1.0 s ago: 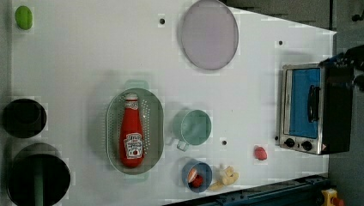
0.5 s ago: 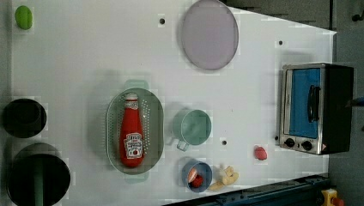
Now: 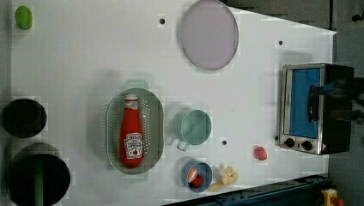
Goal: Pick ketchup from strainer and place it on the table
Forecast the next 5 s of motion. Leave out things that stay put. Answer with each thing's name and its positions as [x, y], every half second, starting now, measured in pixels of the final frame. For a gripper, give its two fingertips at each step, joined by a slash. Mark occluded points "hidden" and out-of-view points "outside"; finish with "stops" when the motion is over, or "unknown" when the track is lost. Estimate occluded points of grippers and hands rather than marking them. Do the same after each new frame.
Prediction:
red ketchup bottle: [131, 133] [131, 133] [131, 133] [131, 133] [131, 133] [133, 131] [132, 127] [145, 130] [179, 112] [214, 94] [251, 75]
robot gripper: [315, 91]/[331, 114] [224, 125]/[239, 129] [166, 147]/[180, 154] [138, 152]/[154, 159] [130, 149]/[148, 152] [124, 146]/[144, 146] [125, 141]/[137, 142] [137, 143]/[148, 144] [170, 124]/[181, 126] [204, 103]/[215, 106] [241, 82]/[252, 87]

